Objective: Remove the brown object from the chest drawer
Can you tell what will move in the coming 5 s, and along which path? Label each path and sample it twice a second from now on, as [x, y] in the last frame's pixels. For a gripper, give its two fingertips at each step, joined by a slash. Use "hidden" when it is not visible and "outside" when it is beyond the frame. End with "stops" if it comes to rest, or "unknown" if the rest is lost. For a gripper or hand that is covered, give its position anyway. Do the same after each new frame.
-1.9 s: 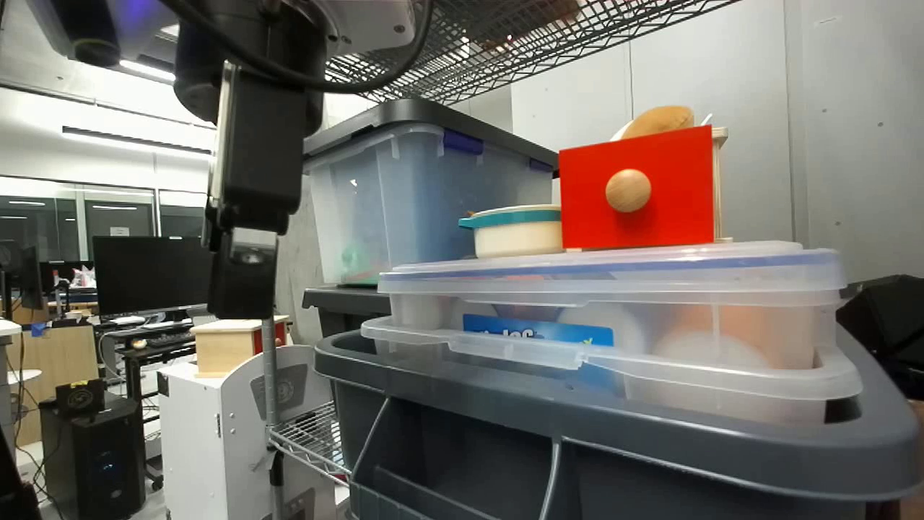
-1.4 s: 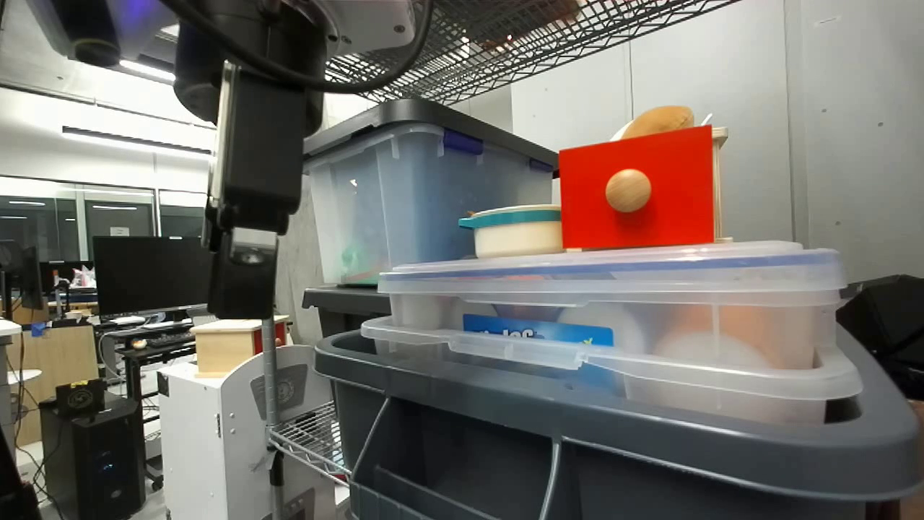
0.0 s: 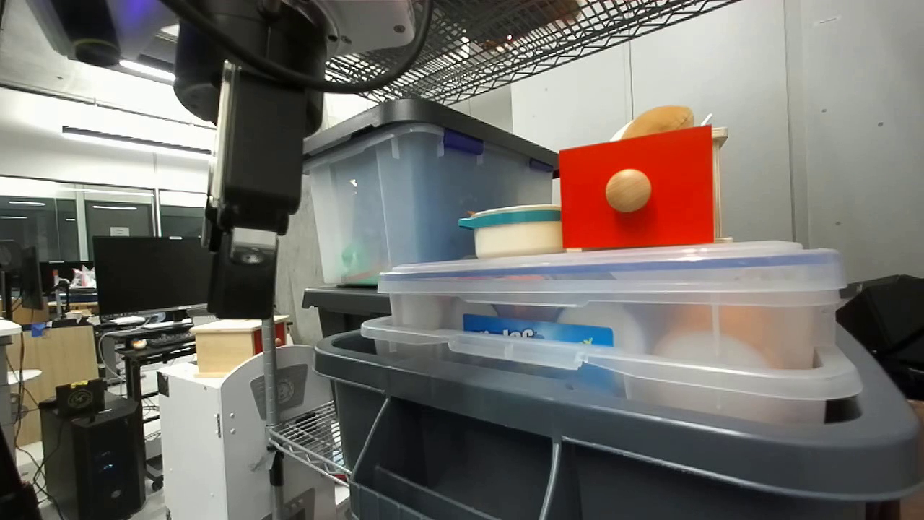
gripper: [245, 321]/[228, 315] [245, 321]/[228, 315] [309, 281]/[283, 283] [428, 196]/[383, 212] [525, 105]/[461, 138] [586, 70]/[505, 109] [645, 61]/[549, 103] [693, 84]/[590, 121] [701, 96]/[600, 130] [691, 113]/[614, 136] [666, 138]/[639, 145]

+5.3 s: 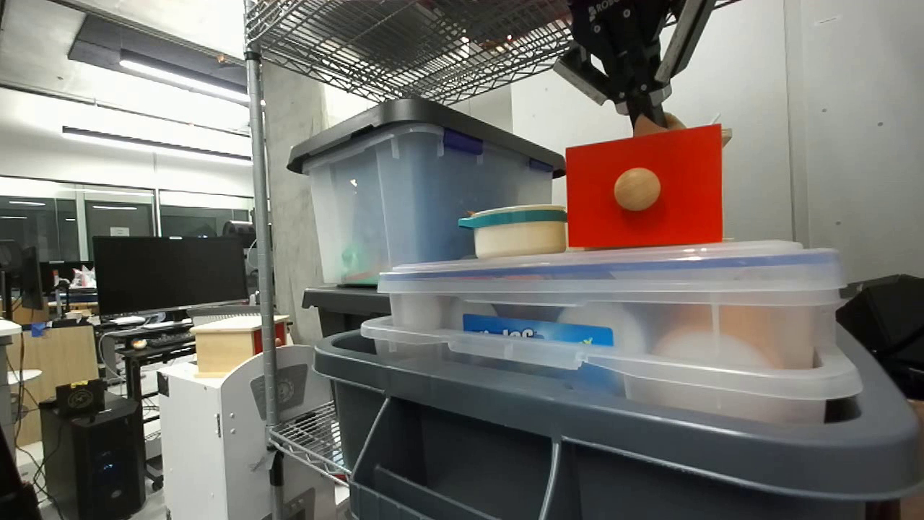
brown plush bread loaf: [644, 153] [636, 140] [628, 126] [620, 108] [603, 80] [530, 105] [469, 140] [451, 186] [457, 207] [480, 215] [497, 220]
gripper: [657, 137]/[649, 139] [656, 133]/[649, 135] [631, 119]/[624, 121] [623, 71]/[616, 73] [608, 29]/[601, 32] [528, 49]/[522, 51] [471, 104]/[466, 105] [453, 150]/[448, 151] [462, 174]/[457, 175] [499, 184]/[494, 185] [521, 199]/[516, 200]

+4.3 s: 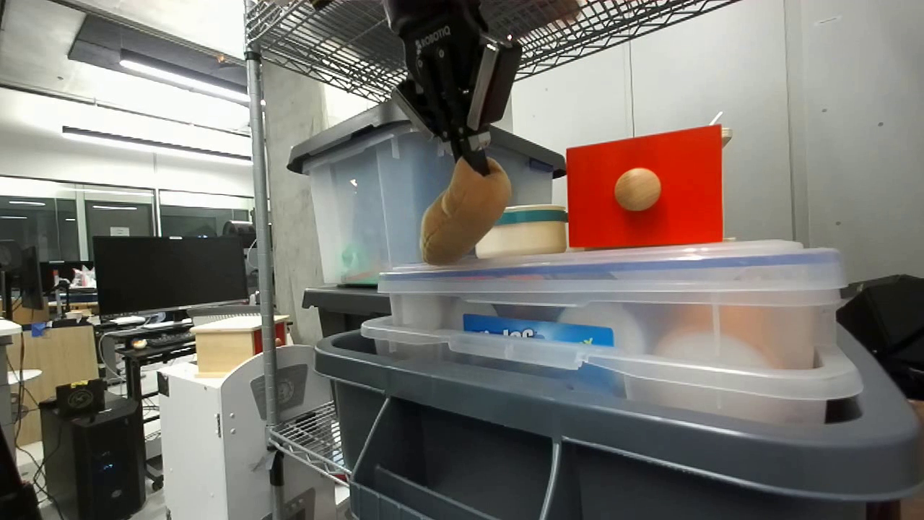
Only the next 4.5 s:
brown plush bread loaf: [466, 212] [494, 218] [500, 222] [510, 229] stops
gripper: [478, 181]/[473, 181] [515, 193]/[510, 194] [532, 193]/[510, 195] [551, 180]/[490, 187] [558, 166]/[486, 176] [531, 149]/[463, 161] [480, 105]/[411, 124] [409, 75]/[342, 101] [337, 119]/[279, 146] [287, 114]/[237, 146]

